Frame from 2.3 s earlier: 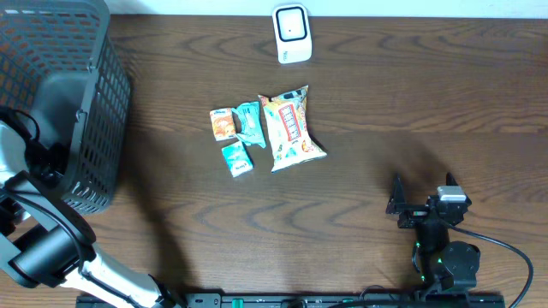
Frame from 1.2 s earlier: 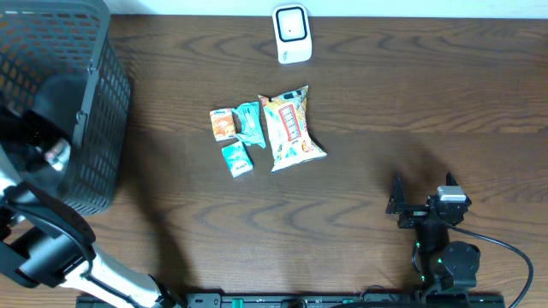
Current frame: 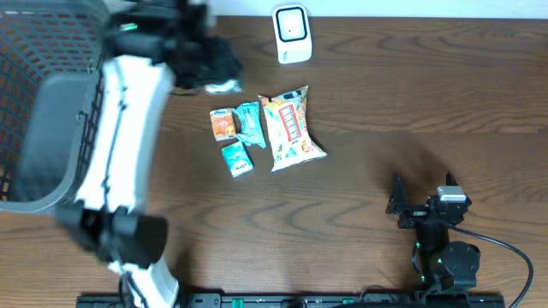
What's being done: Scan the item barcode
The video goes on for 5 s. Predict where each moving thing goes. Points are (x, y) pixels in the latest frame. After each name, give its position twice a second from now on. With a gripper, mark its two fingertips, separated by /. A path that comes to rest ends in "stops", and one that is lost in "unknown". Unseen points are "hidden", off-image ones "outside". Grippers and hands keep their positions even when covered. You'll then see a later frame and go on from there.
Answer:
yellow and white snack bag: (291, 129) (291, 129) (291, 129) (291, 129) (291, 129) (291, 129) (291, 129) (291, 129) (291, 129) (295, 130) (332, 85)
small dark packet with round white label: (223, 86) (263, 111) (265, 121) (265, 121) (265, 121) (265, 121) (265, 121) (265, 121) (265, 121) (265, 128) (271, 133)
left gripper: (235, 80)/(214, 86) (276, 102)/(247, 104) (258, 81)/(234, 95) (211, 48)/(218, 79) (196, 49)/(205, 83) stops
right gripper: (397, 175)/(450, 173) (397, 175)/(450, 173) (397, 175)/(450, 173) (398, 172)/(451, 169) (395, 151)/(451, 140) (388, 104)/(448, 78) (343, 87)/(376, 79) (296, 109)/(309, 110) (286, 124)/(297, 120) (291, 128)/(299, 123) (325, 84)/(333, 82)

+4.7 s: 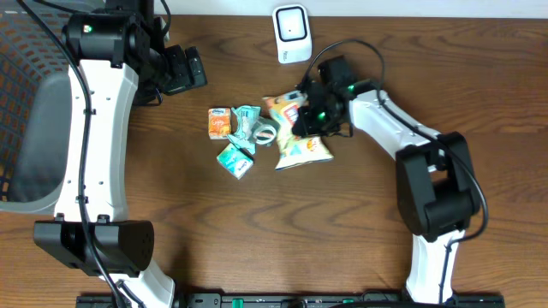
yellow and white snack bag: (298, 130) (355, 55) (353, 92) (334, 114) (329, 127) (330, 129) (330, 128) (330, 127) (330, 130) (329, 127) (328, 124)
small dark packet with round white label: (265, 133) (276, 133) stops
right gripper: (294, 130)/(300, 125) (346, 53)/(355, 53) (332, 79)/(342, 82) (318, 90)/(344, 99) (321, 122)/(354, 123) (322, 124)/(351, 119) (319, 110)/(344, 106) (322, 110)/(351, 105) (330, 140)/(365, 131) (330, 110)/(369, 103) (330, 106)/(358, 100)

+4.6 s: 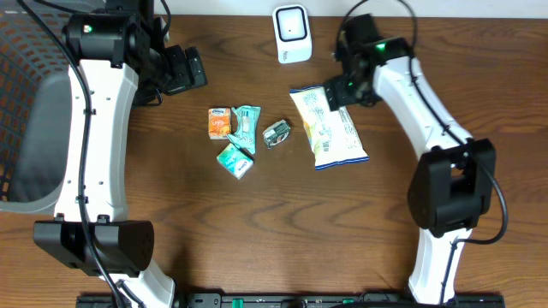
yellow and white snack bag: (329, 127) (328, 124) (326, 120) (347, 101) (372, 78) (379, 92) (383, 93) (383, 94) (384, 92) (374, 78) (351, 84)
right gripper: (330, 101)/(370, 94) (329, 107)/(355, 101) (328, 113)/(340, 108) (338, 91)/(348, 93) (351, 64)/(361, 71) (300, 108)/(319, 114) (340, 96)/(357, 93) (381, 80)/(396, 78) (386, 92)/(396, 87) (365, 74)/(374, 76) (321, 91)/(335, 90)

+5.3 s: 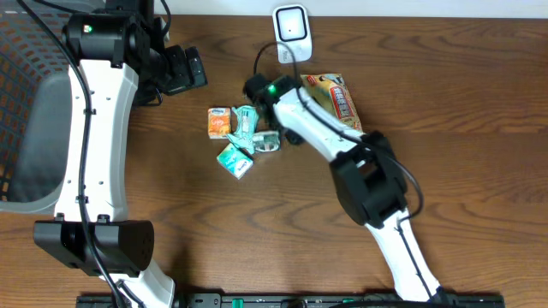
yellow and white snack bag: (334, 110) (334, 110) (329, 108) (318, 61) (301, 25) (326, 24) (423, 45) (466, 61) stops
right gripper: (289, 139)/(308, 120) (334, 79)/(368, 75) (327, 100)/(348, 95) (319, 63)/(327, 58) (298, 36)/(305, 31) (318, 37)/(327, 33) (405, 48)/(427, 47) (387, 64)/(410, 62) (311, 102)/(327, 102) (275, 131)/(290, 133) (268, 137)/(286, 139)

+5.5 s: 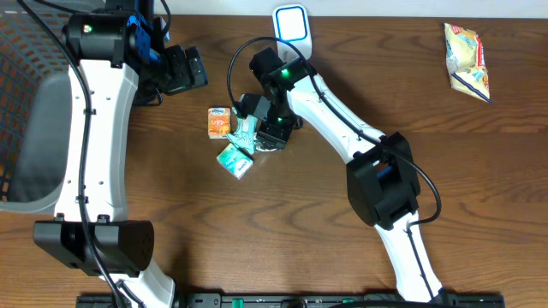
small dark packet with round white label: (267, 141) (267, 136) (271, 127) (271, 128) (282, 129) (322, 126) (320, 123) (320, 124) (320, 125) stops
right gripper: (260, 142)/(281, 145) (281, 130)/(295, 132) (306, 113)/(320, 111) (267, 120)/(285, 117) (270, 133)/(297, 127) (305, 127)/(335, 121) (300, 101)/(351, 111) (303, 101)/(353, 118) (305, 103)/(353, 127) (301, 114)/(341, 137) (306, 118)/(341, 138)

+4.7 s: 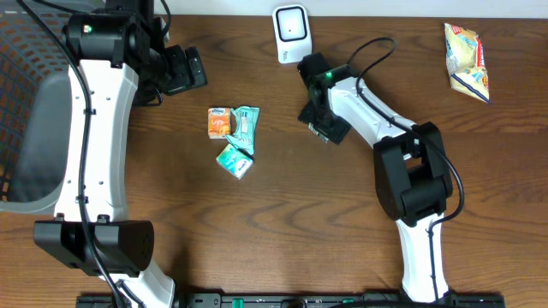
small dark packet with round white label: (321, 128) (323, 128) hidden hidden hidden hidden hidden (420, 54) (420, 56) hidden (420, 56)
right gripper: (303, 118)/(339, 140) (308, 118)/(342, 137) (300, 79)/(326, 88) (293, 40)/(310, 40) (284, 21)/(298, 18) (287, 22)/(301, 20) (342, 37)/(358, 38) (410, 55)/(431, 59) (392, 54)/(415, 59) (307, 72)/(321, 77) (254, 111)/(267, 116)

